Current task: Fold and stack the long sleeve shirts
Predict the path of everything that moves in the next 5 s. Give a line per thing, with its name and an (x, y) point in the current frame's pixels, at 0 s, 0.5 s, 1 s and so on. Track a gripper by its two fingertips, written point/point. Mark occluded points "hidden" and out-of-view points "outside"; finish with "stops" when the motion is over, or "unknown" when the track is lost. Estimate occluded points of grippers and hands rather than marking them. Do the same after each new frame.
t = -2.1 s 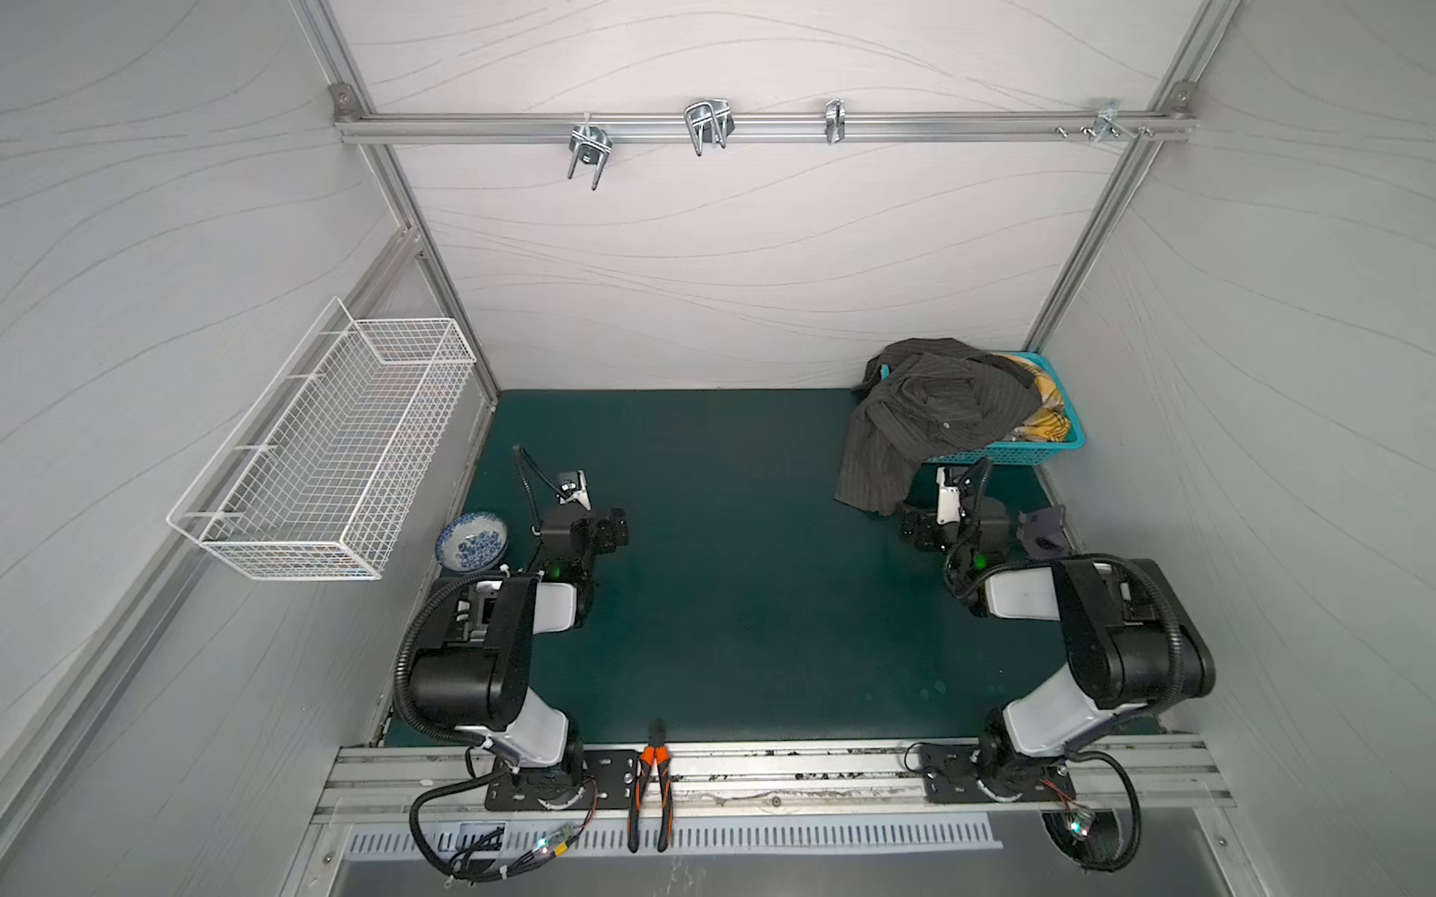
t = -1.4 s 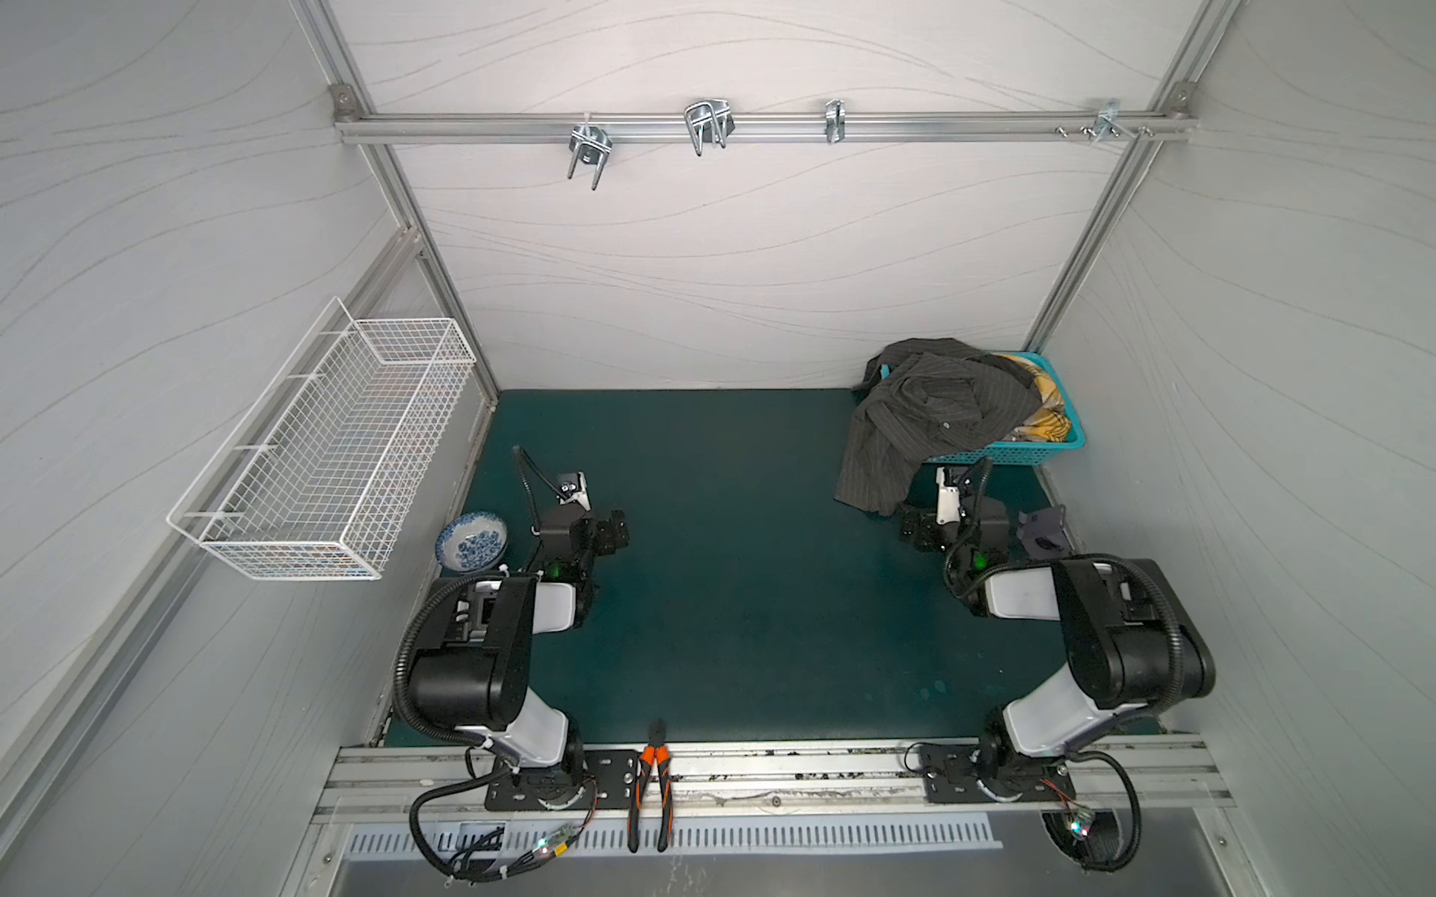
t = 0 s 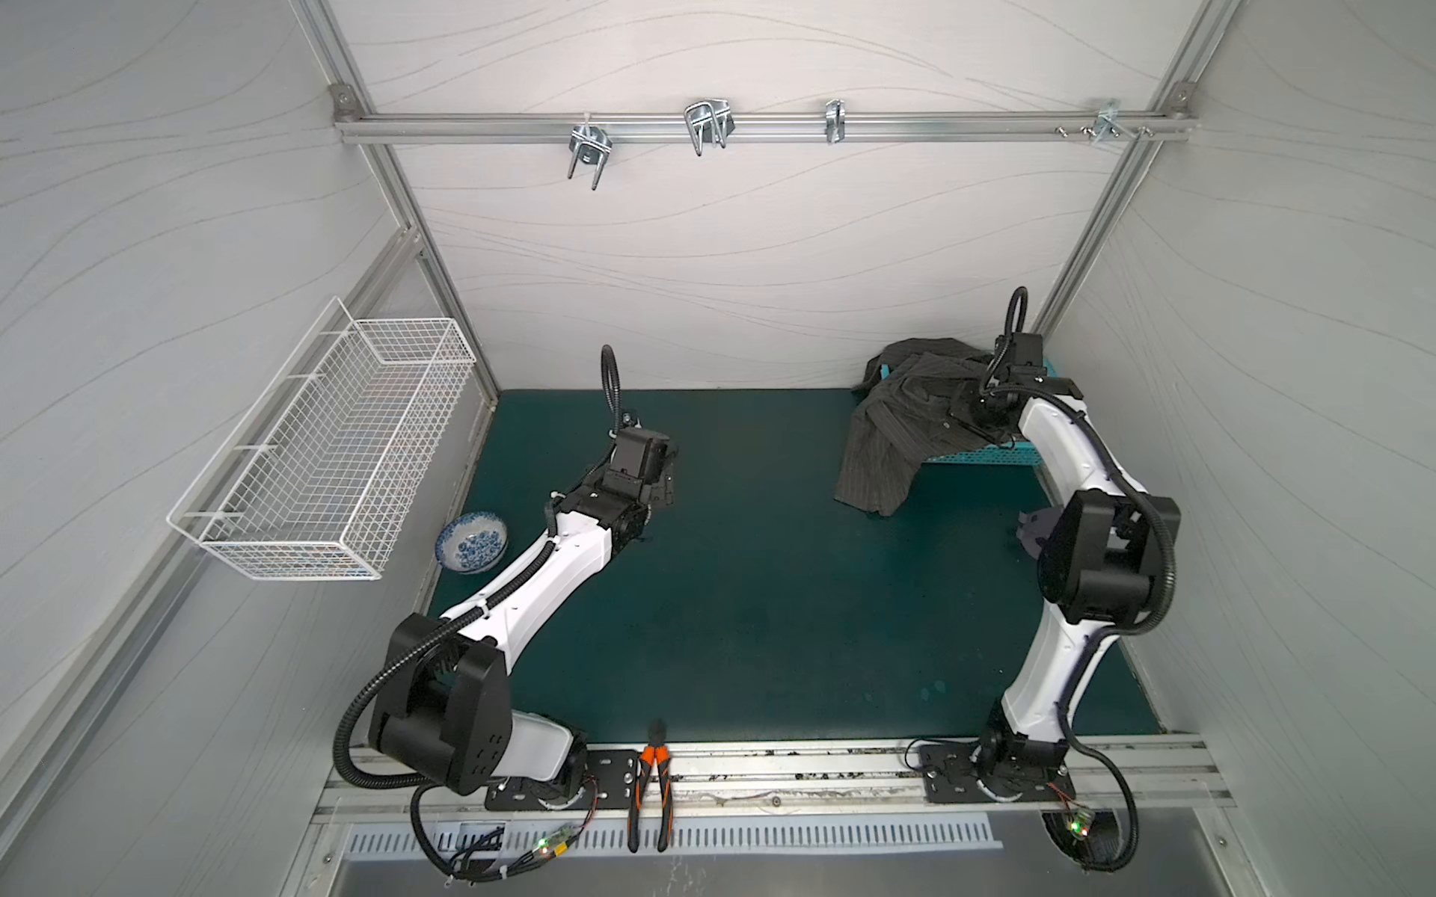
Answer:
dark grey pinstriped shirt: (929, 410) (924, 415) (837, 433) (817, 491) (810, 493) (810, 493) (805, 480) (790, 484) (774, 487) (757, 494) (739, 503)
robot's left gripper: (605, 476)/(653, 472) (600, 479)/(646, 471) (579, 480)/(630, 468) (546, 519)/(591, 497) (676, 550)/(731, 544) (773, 498)/(821, 508) (768, 431)/(768, 431) (570, 512)/(570, 512) (579, 471)/(579, 471) (591, 447)/(591, 447) (533, 467)/(533, 467)
robot's right gripper: (950, 410)/(977, 424) (919, 375)/(919, 375) (781, 359)/(781, 359) (831, 535)/(850, 535) (855, 560)/(907, 565) (879, 560)/(935, 575) (873, 562)/(918, 580) (784, 568)/(817, 573) (719, 593)/(756, 592) (696, 549)/(725, 547) (691, 452)/(691, 452)

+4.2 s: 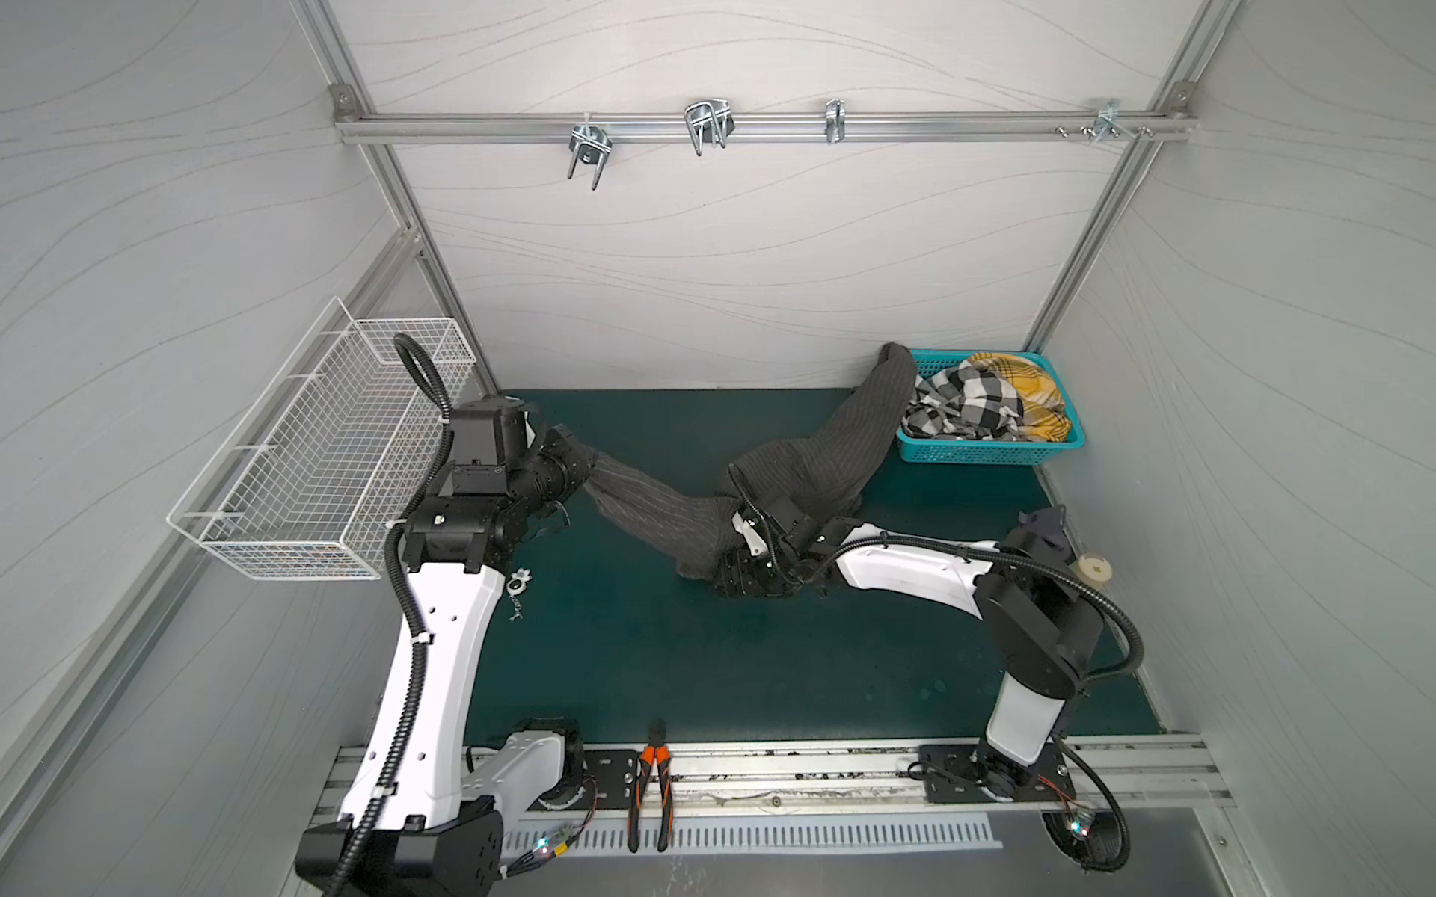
dark grey pinstriped shirt: (767, 489) (749, 498) (731, 507) (714, 516) (718, 516) (711, 507) (706, 480) (701, 454) (743, 486) (772, 501) (787, 513)
robot's left gripper: (585, 453)/(585, 453) (586, 450)/(586, 450) (510, 481)/(510, 481) (561, 520)/(561, 520) (578, 527)/(578, 527) (563, 487)/(563, 487) (560, 489)/(560, 489) (486, 464)/(486, 463) (583, 519)/(583, 519) (694, 488)/(694, 488) (739, 501)/(794, 501)
robot's right gripper: (712, 586)/(746, 585) (726, 536)/(726, 536) (627, 454)/(627, 454) (814, 505)/(843, 506) (812, 578)/(841, 592) (775, 529)/(790, 554) (765, 533)/(771, 545) (744, 346)/(744, 346) (852, 493)/(852, 493) (883, 581)/(883, 581) (890, 576)/(914, 589)

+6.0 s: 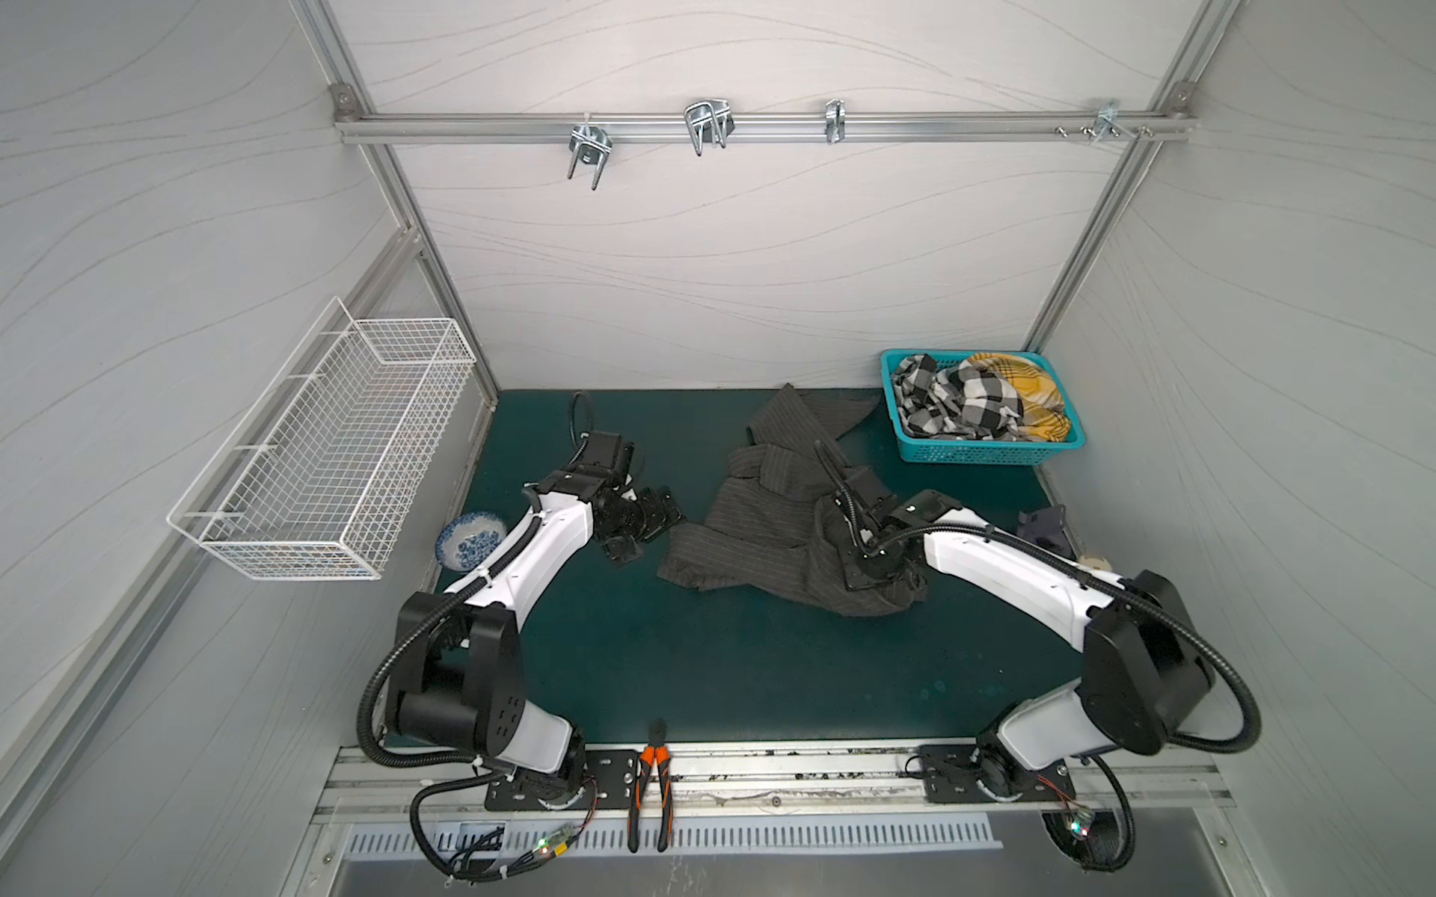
dark grey pinstriped shirt: (794, 518) (794, 518) (794, 518) (796, 436) (766, 468) (742, 533) (744, 532) (745, 528) (746, 523) stops
robot's left gripper: (644, 550)/(684, 520) (665, 535)/(691, 512) (677, 532)/(677, 532) (586, 322)/(586, 322) (601, 540)/(607, 535) (570, 596)/(610, 560) (607, 587)/(629, 566) (645, 492)/(674, 469) (582, 633)/(608, 600) (572, 630)/(590, 606) (574, 624)/(584, 611)
robot's right gripper: (861, 572)/(861, 572) (897, 570)/(897, 570) (895, 570)/(895, 570) (908, 348)/(908, 348) (897, 516)/(897, 516) (900, 599)/(900, 599) (897, 597)/(897, 597) (900, 561)/(900, 561) (886, 590)/(886, 590) stops

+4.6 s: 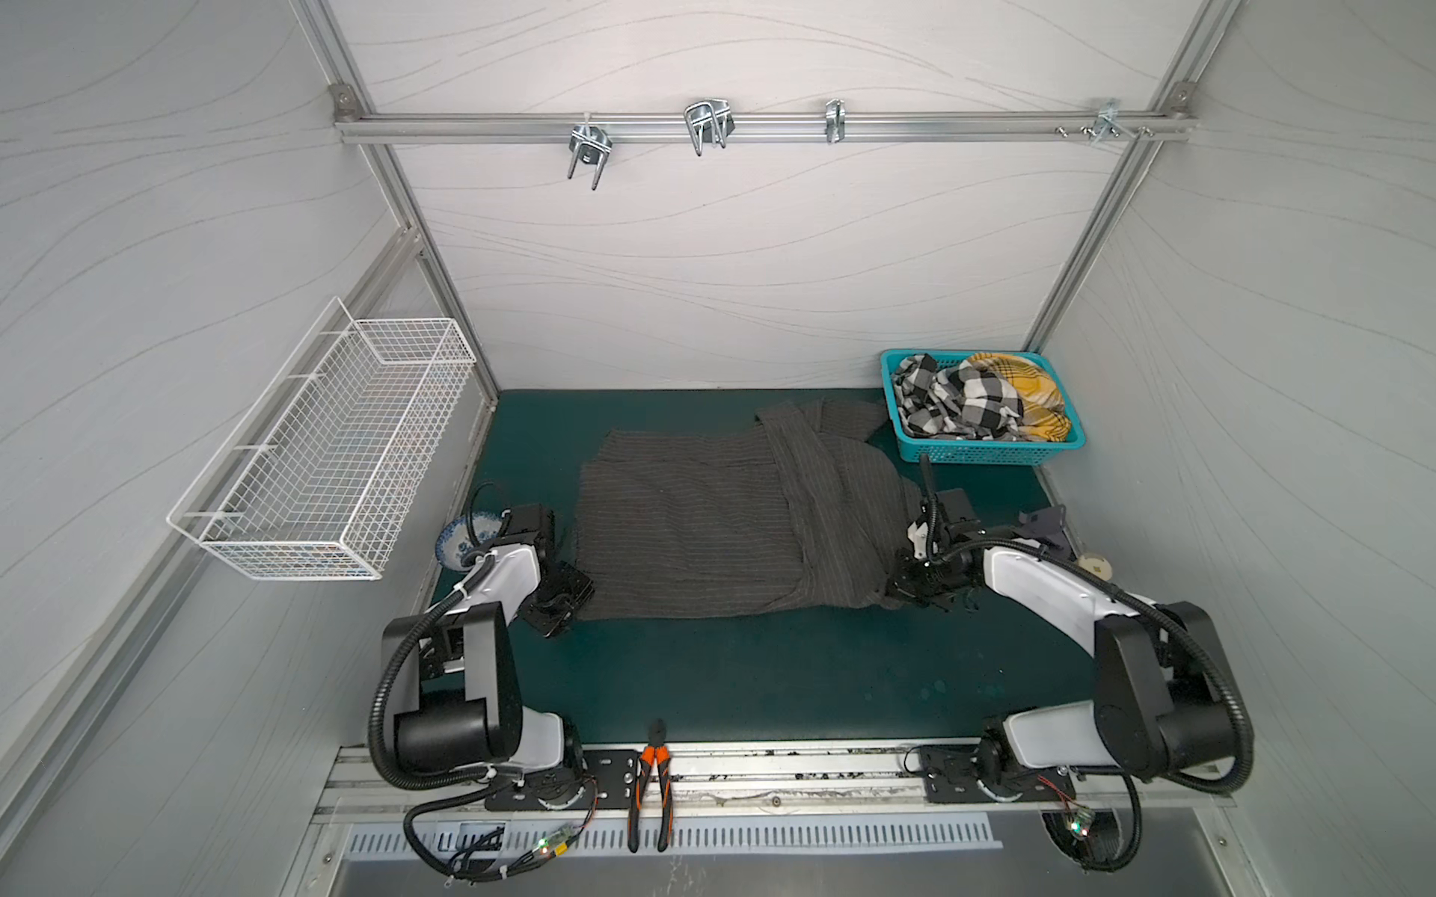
robot's left gripper: (570, 628)/(586, 606) (577, 621)/(585, 610) (591, 600)/(591, 600) (573, 610)/(573, 610) (579, 545)/(579, 545) (576, 544)/(596, 519) (611, 587)/(617, 580) (619, 535)/(619, 535) (645, 527)/(645, 526) (647, 533)/(647, 533) (643, 526)/(654, 521)
robot's right gripper: (889, 592)/(889, 592) (888, 594)/(888, 594) (889, 585)/(889, 585) (914, 583)/(914, 583) (898, 530)/(898, 530) (872, 522)/(903, 536) (878, 550)/(896, 557) (818, 455)/(841, 460) (808, 456)/(829, 461) (812, 461)/(812, 461) (760, 530)/(767, 529)

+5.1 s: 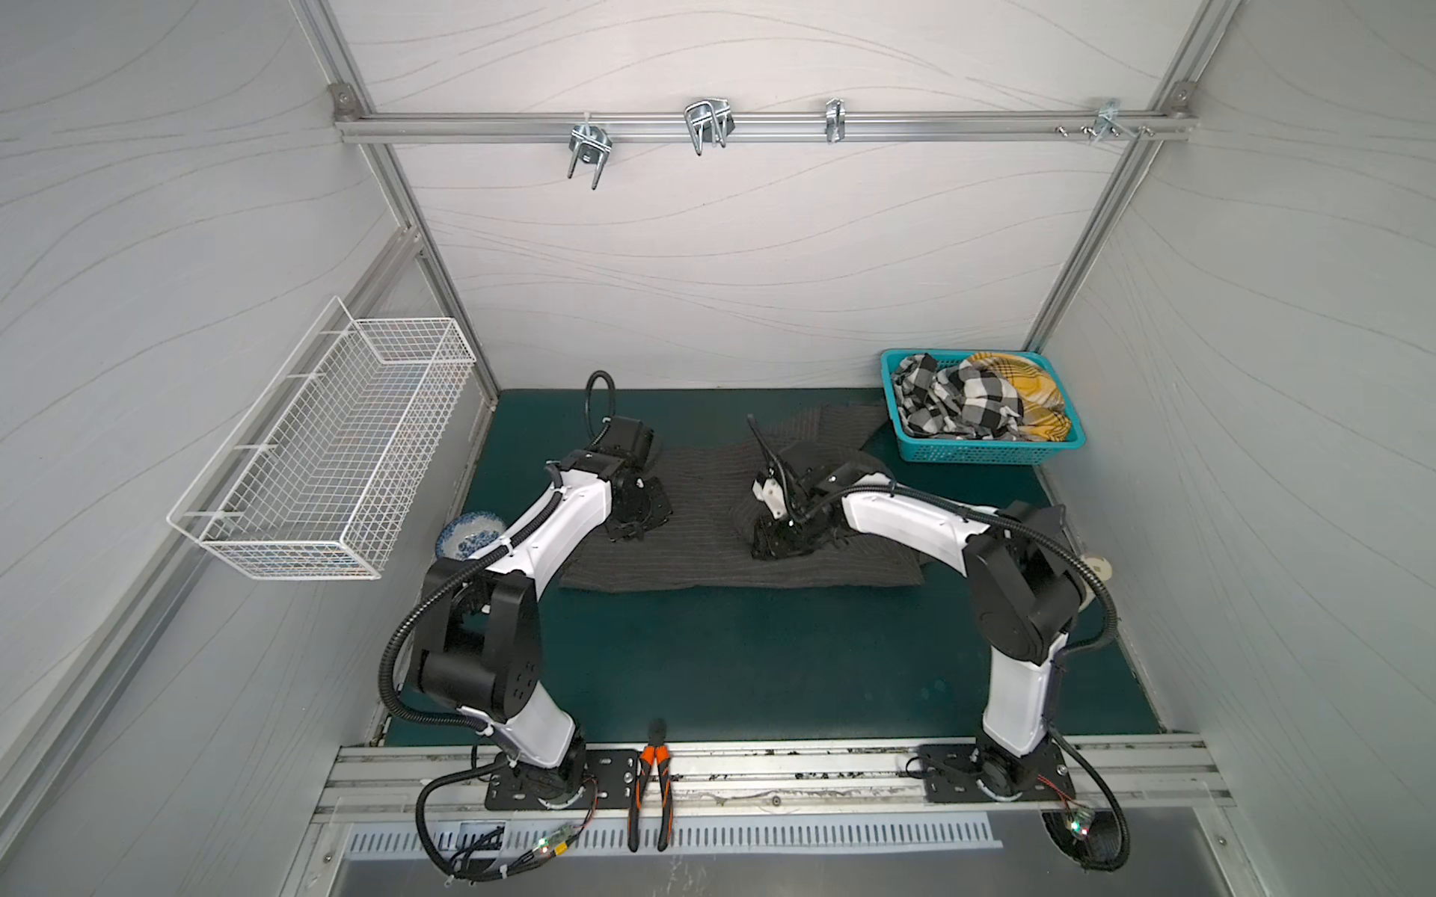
robot's left gripper: (646, 527)/(661, 520) (763, 465)/(793, 467) (772, 502)/(796, 511) (780, 495)/(780, 495) (725, 389)/(725, 389) (717, 423)/(717, 423) (698, 416)/(699, 416) (696, 444)/(697, 444) (691, 458)/(691, 458) (647, 467)/(647, 467) (602, 483)/(602, 483)
robot's right gripper: (755, 551)/(773, 548) (860, 514)/(890, 527) (878, 554)/(896, 566) (872, 552)/(893, 567) (852, 511)/(881, 542) (837, 502)/(855, 537) (838, 515)/(851, 542) (839, 507)/(850, 531) (836, 500)/(842, 515) (847, 518)/(847, 518) (832, 520)/(832, 520)

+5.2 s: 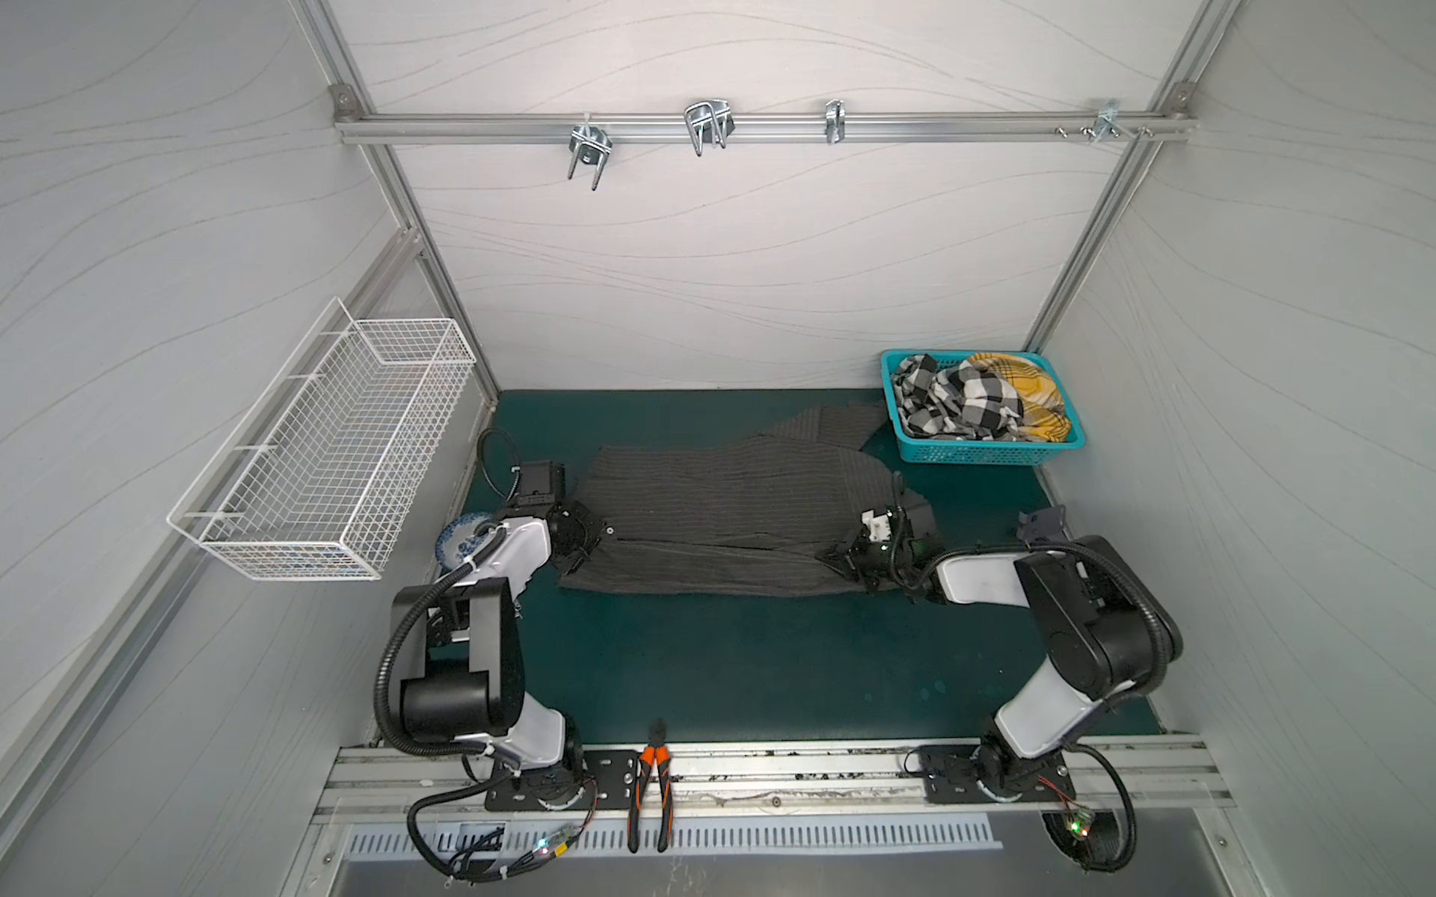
robot's left gripper: (591, 540)/(592, 539) (560, 565)/(582, 535) (562, 591)/(585, 566) (574, 611)/(585, 599) (566, 594)/(583, 576) (573, 603)/(588, 585) (583, 587)/(583, 587) (575, 598)/(580, 592) (574, 537)/(574, 537) (578, 492)/(578, 492) (564, 548)/(564, 547)

